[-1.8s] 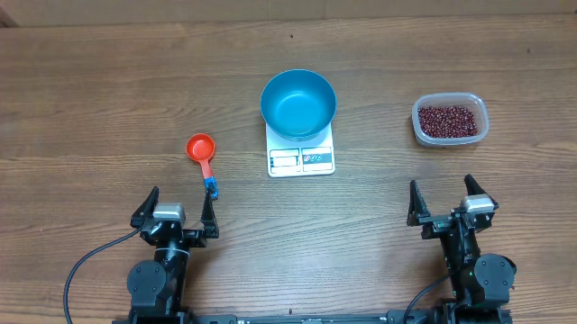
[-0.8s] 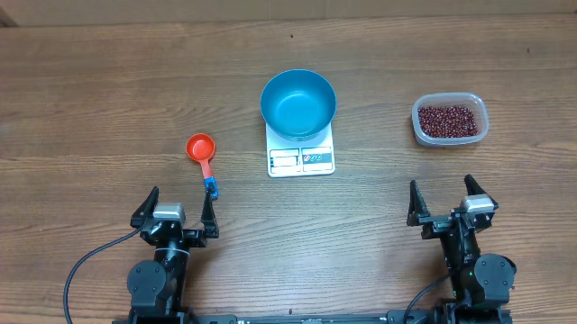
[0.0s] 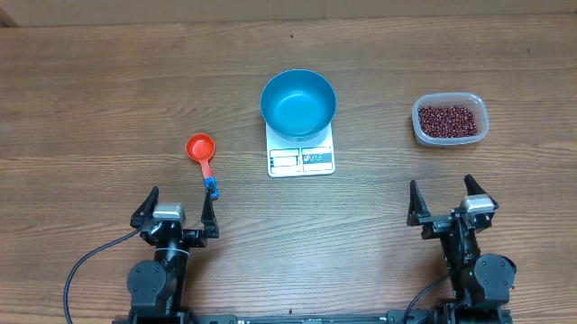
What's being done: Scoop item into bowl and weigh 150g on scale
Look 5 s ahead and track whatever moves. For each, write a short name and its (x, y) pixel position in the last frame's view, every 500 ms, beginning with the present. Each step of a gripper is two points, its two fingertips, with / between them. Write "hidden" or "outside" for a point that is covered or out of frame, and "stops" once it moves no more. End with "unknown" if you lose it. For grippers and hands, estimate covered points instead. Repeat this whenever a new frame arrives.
robot's left gripper: (159, 188)/(208, 190) (159, 188)/(208, 190) (161, 189)/(209, 191) (159, 186)/(208, 190) (164, 174)/(211, 178) (166, 160)/(212, 163) (156, 167)/(203, 168) (157, 155)/(202, 158) (157, 161)/(200, 161) stops

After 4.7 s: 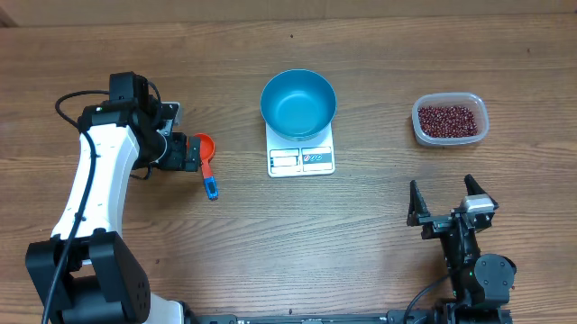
robot's left gripper: (157, 161)/(199, 161) (157, 159)/(199, 160) (160, 161)/(201, 161) (165, 166)/(205, 166) (164, 155)/(203, 155) (167, 158)/(205, 159) (167, 157)/(204, 158) (167, 157)/(204, 158) (174, 157)/(197, 158) (181, 158)/(190, 158) (186, 155)/(186, 155)

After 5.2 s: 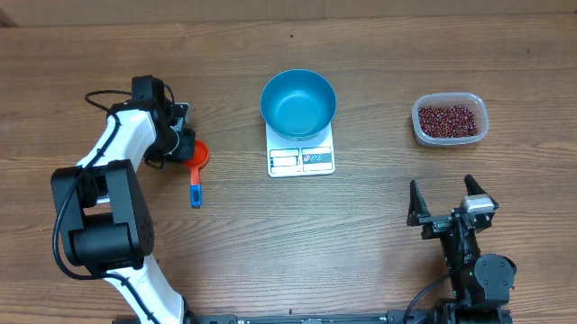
red scoop with blue handle tip: (195, 167) (192, 165) (187, 147) (184, 133) (183, 125) (186, 134) (190, 138) (203, 137) (216, 137) stops
robot's left gripper: (186, 155)/(186, 155) (183, 151)/(183, 151) (176, 135)/(177, 135) (171, 123)/(171, 123) (165, 120)/(165, 120) (166, 134)/(166, 134) (172, 139)/(172, 139) (186, 139)/(186, 139) (194, 139)/(194, 139) stops

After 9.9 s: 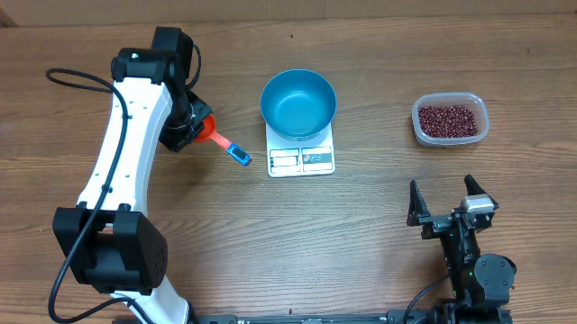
red scoop with blue handle tip: (216, 137) (216, 137) (216, 137) (217, 134) (224, 132) (233, 130) (238, 123) (243, 121) (265, 121) (277, 124) (280, 125)
robot's left gripper: (190, 139)/(191, 139) (190, 139)/(191, 139) (190, 139)/(191, 139) (191, 137)/(191, 136) (191, 136)/(191, 135) (205, 136)/(205, 136) (212, 130)/(213, 130) (214, 129)/(214, 128) (239, 134)/(239, 133) (251, 137)/(251, 136) (255, 138)/(255, 138)

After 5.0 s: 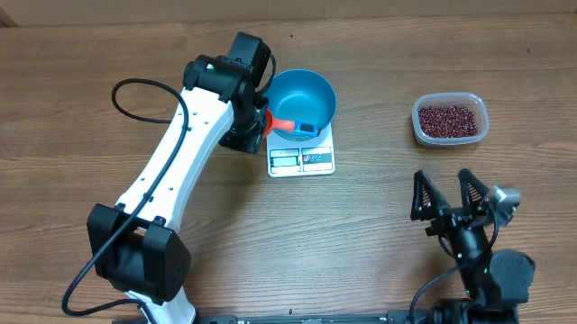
red scoop with blue handle tip: (280, 125) (298, 129) (319, 133) (341, 136) (363, 140) (367, 140) (367, 140) (377, 148) (400, 152) (408, 148) (409, 148)
robot's left gripper: (255, 138)/(255, 138) (270, 143)/(271, 143) (289, 145)/(290, 145) (316, 144)/(317, 144) (339, 148)/(340, 148) (339, 148)/(339, 148) (331, 166)/(348, 130) (328, 169)/(357, 131) (299, 152)/(344, 142) (312, 142)/(312, 142) (313, 143)/(313, 143)
robot's right gripper: (420, 172)/(459, 170) (383, 139)/(411, 126) (374, 138)/(385, 137) (374, 134)/(380, 143) (371, 136)/(376, 145) (371, 138)/(373, 141) (372, 139)/(372, 139) (380, 145)/(380, 145) (407, 149)/(407, 149) (414, 147)/(414, 147) (414, 147)/(414, 147)

